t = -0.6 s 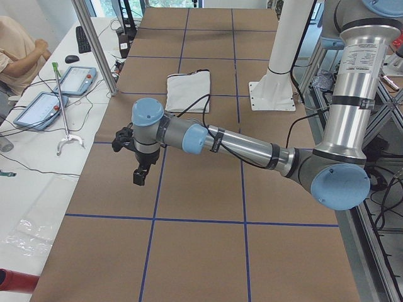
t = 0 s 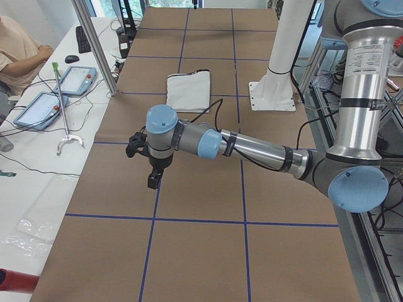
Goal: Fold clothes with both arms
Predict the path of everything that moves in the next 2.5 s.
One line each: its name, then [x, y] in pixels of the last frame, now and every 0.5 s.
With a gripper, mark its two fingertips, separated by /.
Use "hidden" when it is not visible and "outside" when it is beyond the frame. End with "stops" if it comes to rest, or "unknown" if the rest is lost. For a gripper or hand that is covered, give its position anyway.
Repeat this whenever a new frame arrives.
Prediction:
robot's left gripper: [156, 187]/[165, 167] [157, 191]/[166, 171] [157, 192]/[166, 172] [157, 194]/[166, 174] [152, 192]/[161, 172] [151, 196]/[160, 176]

